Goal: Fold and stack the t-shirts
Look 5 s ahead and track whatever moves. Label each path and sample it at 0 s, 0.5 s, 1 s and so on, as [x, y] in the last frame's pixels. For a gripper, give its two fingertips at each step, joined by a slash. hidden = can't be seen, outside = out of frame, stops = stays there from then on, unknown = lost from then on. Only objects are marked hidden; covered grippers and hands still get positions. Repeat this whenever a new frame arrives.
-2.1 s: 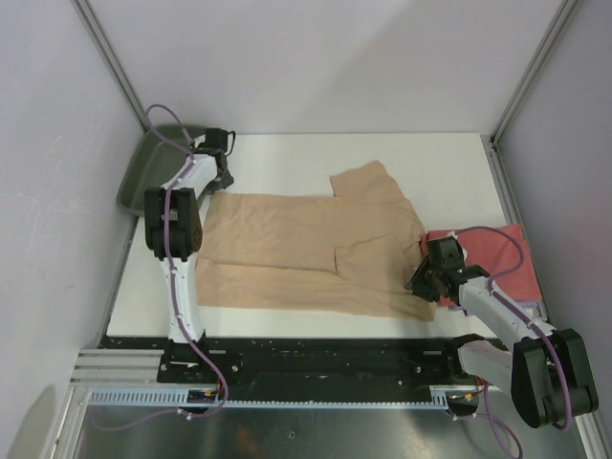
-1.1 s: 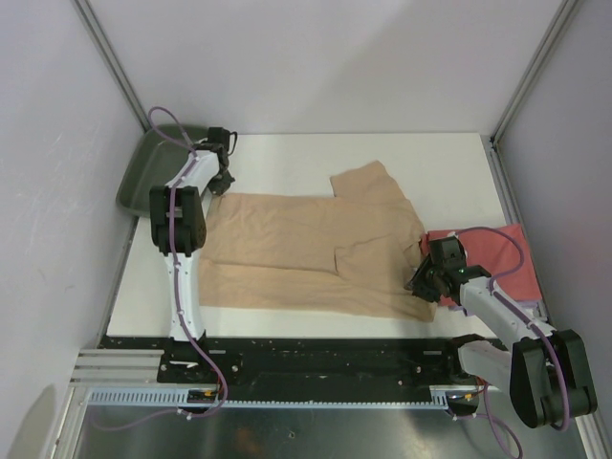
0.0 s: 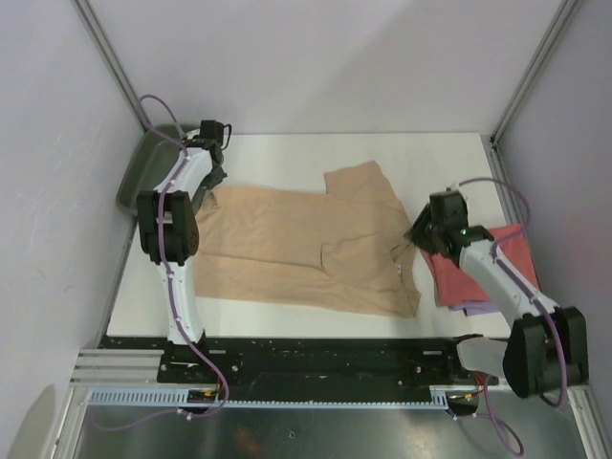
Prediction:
tan t-shirt: [313, 242] [313, 242] [313, 242] [313, 242] [315, 240] [315, 240] [314, 248] [311, 258] stops
robot's left gripper: [209, 188]/[209, 188] [213, 190]/[213, 190] [214, 189]/[214, 189] [214, 189]/[214, 189] [218, 185]/[218, 185] [219, 163]/[219, 163] [217, 186]/[217, 186] [208, 199]/[208, 199] [206, 212]/[206, 212] [204, 223]/[204, 222] [203, 220]/[210, 217]
robot's right gripper: [405, 235]/[414, 242] [395, 179]/[407, 186] [385, 182]/[397, 189] [384, 185]/[390, 187] [407, 190]/[407, 190] [409, 181]/[409, 181] [403, 203]/[403, 203] [401, 239]/[401, 239] [403, 249]/[403, 249] [403, 254]/[403, 254] [401, 251]/[408, 255]

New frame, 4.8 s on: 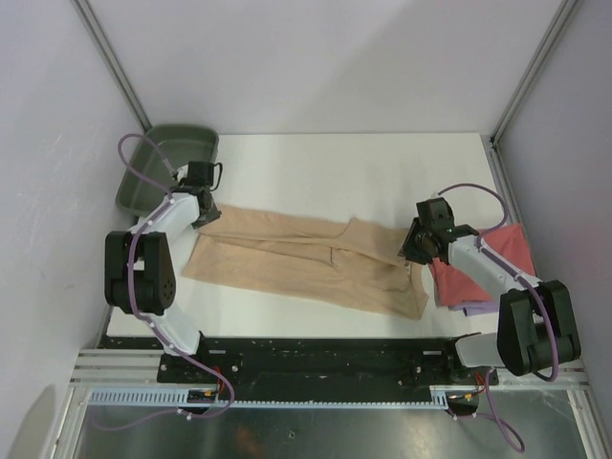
robot's left gripper: [200, 224]/[208, 220] [243, 215]/[249, 213] [324, 214]/[332, 213] [354, 224]/[363, 224] [358, 225]/[358, 225] [354, 231]/[354, 231] [347, 259]/[347, 259] [341, 262]/[341, 262] [337, 266]/[339, 266] [328, 260]/[336, 261] [341, 269]/[344, 270]
robot's right gripper: [401, 254]/[407, 257] [397, 238]/[405, 242] [405, 227]/[414, 231] [406, 232]/[414, 236] [406, 233]/[406, 233] [400, 229]/[400, 229] [398, 262]/[398, 262] [389, 283]/[389, 283] [382, 292]/[382, 292] [381, 292]/[389, 295] [397, 280]/[404, 284]

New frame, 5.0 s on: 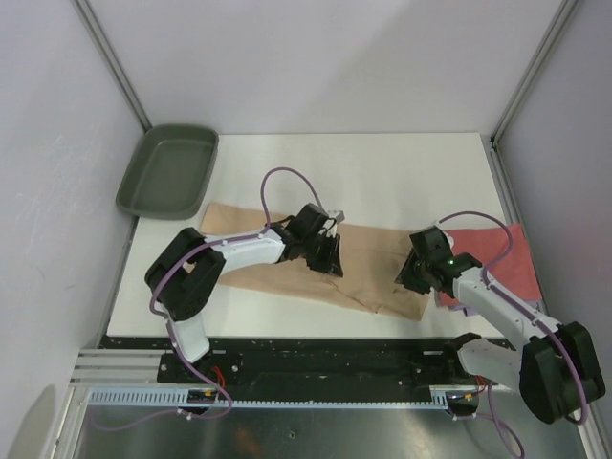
tan t-shirt: [310, 261] [309, 256] [305, 231] [309, 216] [308, 215] [316, 220] [320, 223] [319, 224] [322, 226] [345, 229] [347, 229]
robot's left gripper: [339, 274]/[342, 274] [330, 276]/[340, 277] [308, 236]/[320, 236] [294, 243]/[303, 244] [279, 247]/[284, 248] [298, 268]/[301, 269] [366, 266]/[370, 267] [292, 268]/[296, 269] [286, 285]/[290, 286] [347, 291]/[352, 292] [336, 268]/[340, 269]
robot's right gripper: [397, 281]/[404, 284] [396, 282]/[403, 286] [390, 212]/[396, 215] [395, 180]/[405, 184] [390, 217]/[396, 219] [398, 198]/[403, 201] [412, 186]/[417, 189] [396, 175]/[402, 179] [387, 191]/[391, 193] [396, 171]/[401, 173] [392, 177]/[399, 181]

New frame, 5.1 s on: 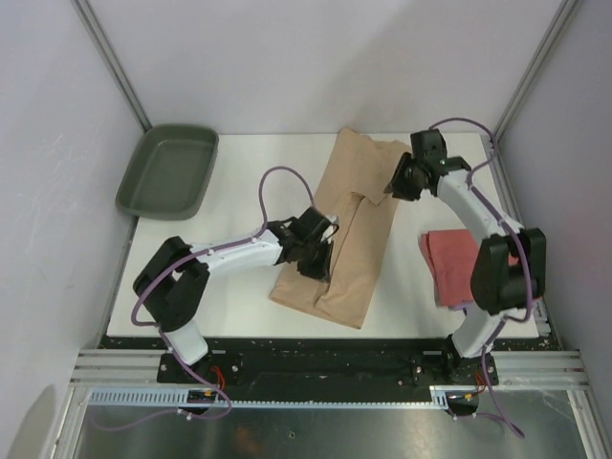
tan t-shirt: [347, 229] [347, 229] [347, 229] [348, 231] [349, 232] [349, 232] [351, 232] [356, 232] [358, 235] [358, 236] [360, 230]
robot's left gripper: [327, 280]/[329, 281] [315, 301]/[315, 301] [320, 292]/[321, 292] [323, 310]/[323, 310] [323, 313]/[324, 313] [324, 313]/[324, 313] [324, 313]/[324, 313] [313, 285]/[318, 286] [293, 303]/[301, 303] [293, 312]/[300, 312] [300, 317]/[300, 317]
robot's right gripper: [387, 191]/[393, 195] [364, 254]/[371, 257] [348, 302]/[353, 303] [354, 318]/[357, 319] [360, 322]/[368, 324] [360, 325]/[369, 329] [363, 327]/[365, 328] [386, 322]/[386, 322] [390, 329]/[390, 329] stops

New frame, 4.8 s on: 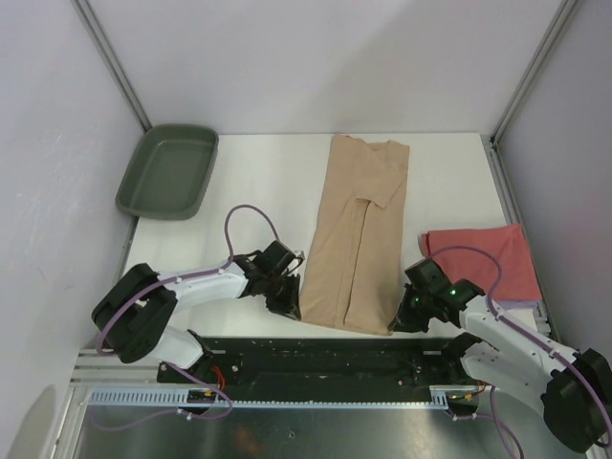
tan t-shirt: [359, 236] [363, 217] [362, 206] [362, 199] [363, 197] [363, 197] [363, 197] [362, 198] [355, 205] [339, 228] [335, 235]
robot's left gripper: [298, 317]/[300, 318] [321, 272]/[321, 272] [338, 216]/[338, 216] [332, 197]/[332, 197] [331, 196]/[331, 196] [319, 193]/[325, 192] [325, 231]/[325, 231] [320, 241]/[320, 241] [313, 249]/[313, 249] [298, 280]/[298, 280] [293, 287]/[293, 287]
robot's right gripper: [391, 329]/[391, 329] [391, 286]/[391, 286] [394, 228]/[394, 228] [398, 213]/[398, 213] [403, 211]/[403, 211] [400, 200]/[409, 205] [390, 206]/[392, 207] [391, 204]/[393, 205] [388, 200]/[391, 201] [359, 221]/[362, 222] [334, 238]/[338, 238]

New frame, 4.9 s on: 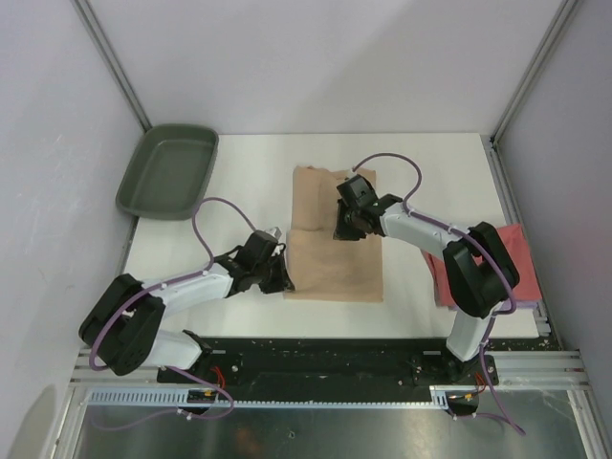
robot's left gripper: [293, 287]/[293, 287] [290, 291]/[290, 291] [284, 293]/[288, 292] stops
robot's right gripper: [335, 237]/[339, 238] [333, 240]/[337, 241] [339, 230]/[343, 231] [376, 282]/[381, 283] [380, 292]/[386, 294] [380, 297]/[386, 300] [379, 292]/[385, 294] stops

